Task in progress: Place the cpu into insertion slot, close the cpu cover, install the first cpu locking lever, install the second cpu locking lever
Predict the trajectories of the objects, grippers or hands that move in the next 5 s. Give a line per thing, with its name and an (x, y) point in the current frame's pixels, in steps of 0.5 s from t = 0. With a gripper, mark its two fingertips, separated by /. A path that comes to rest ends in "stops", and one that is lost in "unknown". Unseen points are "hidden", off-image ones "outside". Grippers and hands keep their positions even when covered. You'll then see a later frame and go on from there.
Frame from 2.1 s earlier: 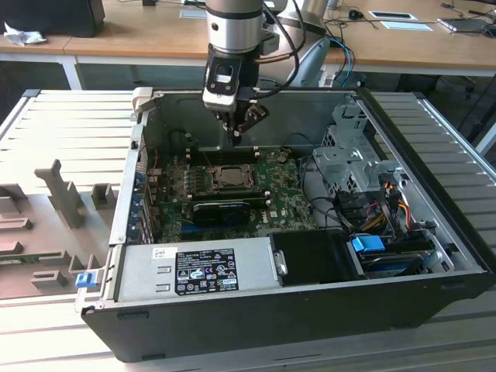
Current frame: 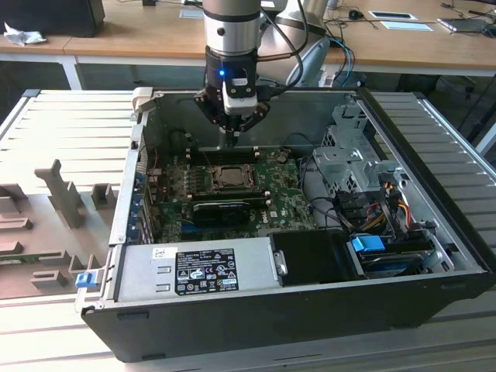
gripper: (232, 151)/(231, 151) (231, 151)/(231, 151) (231, 152)/(231, 152) (231, 152)/(230, 152) (230, 152)/(230, 152) (228, 153)/(227, 154) (220, 153)/(220, 153) (211, 153)/(211, 153) (202, 154)/(201, 154) (194, 155)/(194, 155) (192, 156)/(192, 156)

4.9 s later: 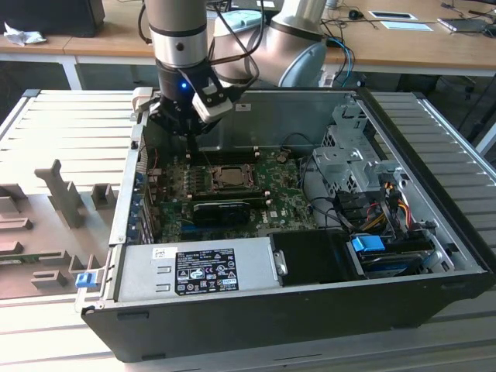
metal cpu locking lever: (206, 157) (206, 157) (206, 157) (206, 157) (206, 157) (206, 157) (207, 157) (208, 157) (210, 157) (216, 157) (221, 157)
gripper: (192, 156)/(192, 156) (192, 158)/(192, 158) (192, 158)/(192, 158) (192, 157)/(192, 157) (192, 155)/(192, 155) (193, 154)/(193, 154) (195, 154)/(194, 154) (197, 154)/(197, 154) (200, 154)/(200, 154) (203, 154)/(203, 154) (206, 155)/(206, 155)

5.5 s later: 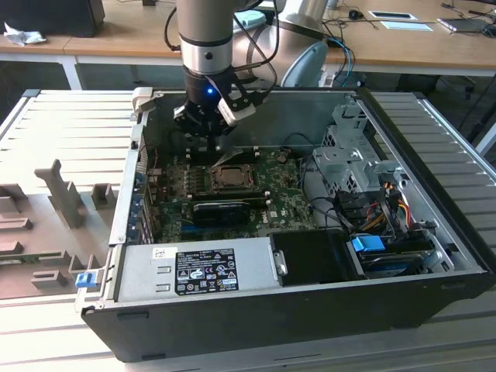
gripper: (212, 156)/(212, 156) (215, 156)/(215, 156) (216, 156)/(216, 156) (217, 156)/(217, 156) (218, 155)/(217, 155) (220, 154)/(220, 154) (221, 156)/(220, 156) stops

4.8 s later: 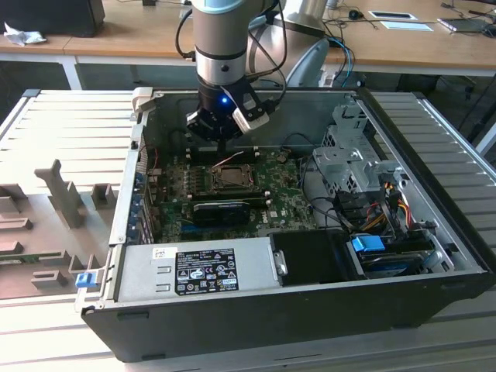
gripper: (222, 157)/(221, 157) (224, 158)/(224, 158) (227, 159)/(226, 159) (229, 159)/(229, 159) (231, 159)/(231, 159) (234, 161)/(234, 161) (237, 162)/(236, 162) (238, 164)/(238, 164) stops

